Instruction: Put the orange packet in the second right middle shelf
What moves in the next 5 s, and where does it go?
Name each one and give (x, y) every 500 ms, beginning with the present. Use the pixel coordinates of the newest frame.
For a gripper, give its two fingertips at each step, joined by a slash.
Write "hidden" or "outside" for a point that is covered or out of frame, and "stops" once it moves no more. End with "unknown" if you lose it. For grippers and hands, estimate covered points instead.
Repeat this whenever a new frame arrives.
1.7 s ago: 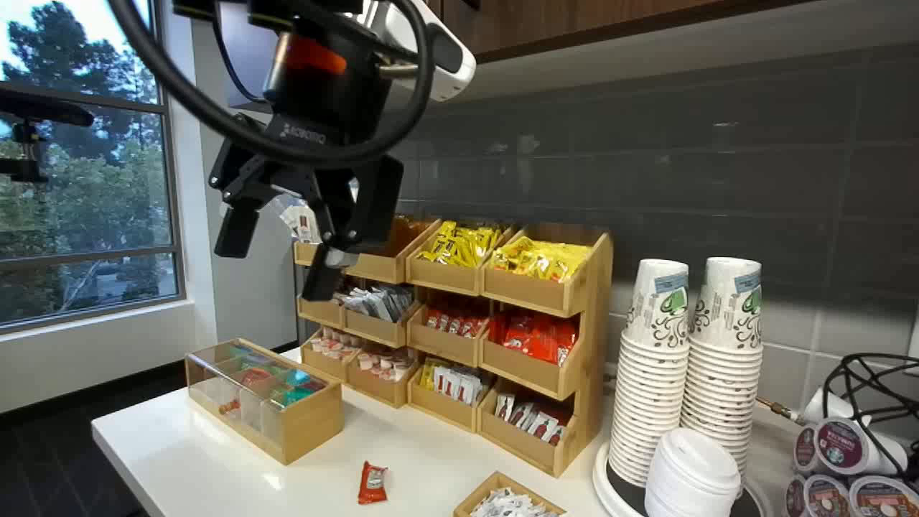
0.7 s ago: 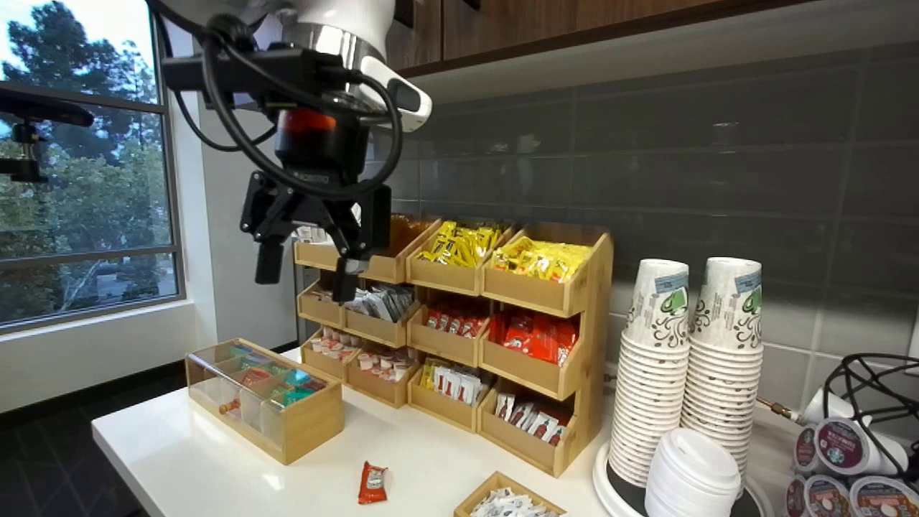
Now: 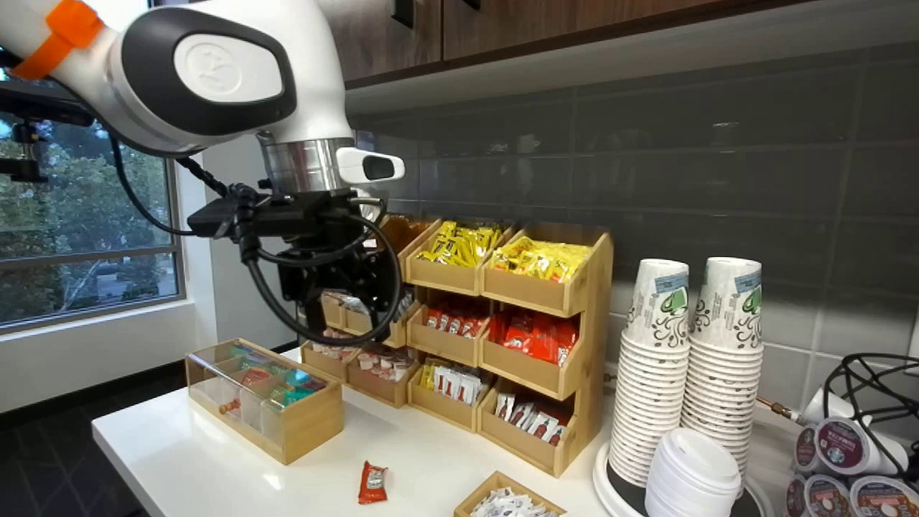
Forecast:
orange ketchup packet: (372, 484) (372, 484) (372, 484) (372, 484) (372, 484) (372, 484) (372, 484) (372, 484) (369, 485) (369, 485) (383, 450)
gripper: (383, 339)/(323, 334) (381, 343)/(321, 338) (402, 345)/(347, 347) (398, 371)/(346, 370) (396, 414)/(344, 411) (395, 445)/(342, 441) (390, 459)/(348, 456) (391, 462)/(351, 460) (378, 466)/(361, 465) (371, 465)/(371, 465) (387, 438)/(387, 438)

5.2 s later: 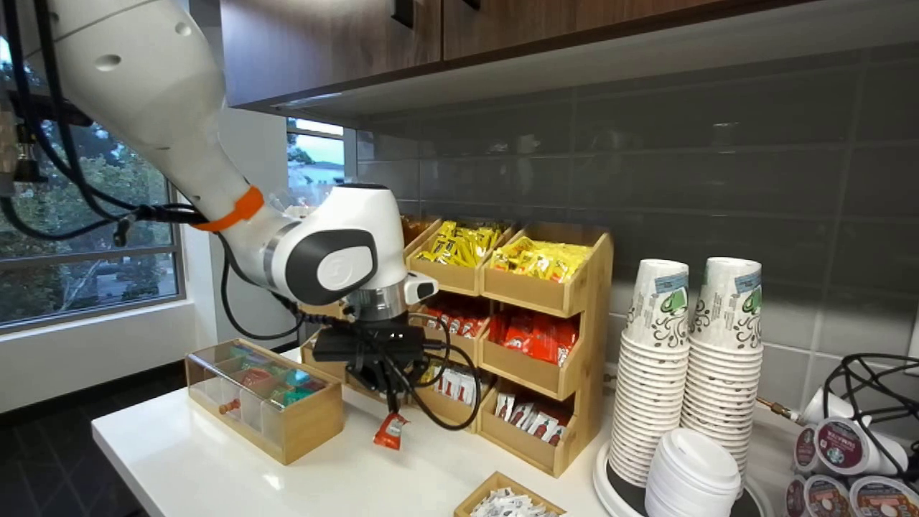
orange ketchup packet: (391, 429) (416, 385) (438, 348) (444, 334) (446, 331) (453, 329) (455, 325) (452, 319) stops
gripper: (396, 410)/(395, 410) (421, 350)/(420, 350) (436, 329)/(436, 329) (433, 321)/(433, 321) (435, 318)/(434, 319) (442, 319)/(441, 319) (442, 318)/(442, 318) (437, 312)/(436, 312) (439, 306)/(439, 307) (433, 304)/(433, 304) (428, 304)/(427, 304)

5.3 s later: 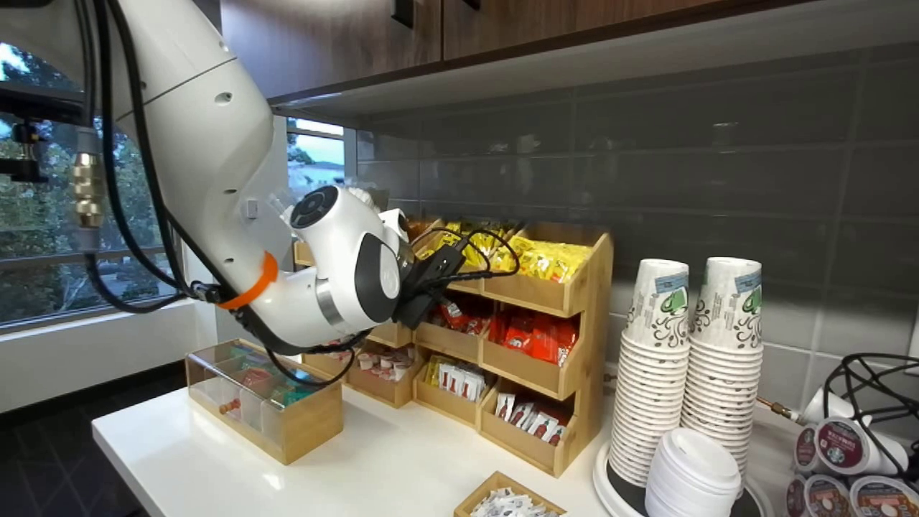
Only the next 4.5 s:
gripper: (437, 302)/(437, 302) (440, 301)/(440, 301) (439, 302)/(439, 302) (443, 308)/(438, 313) (453, 300)/(430, 323) (454, 302)/(421, 330) (471, 302)/(434, 324) (466, 316)/(424, 329) (456, 326)/(413, 331) (451, 329)/(410, 327)

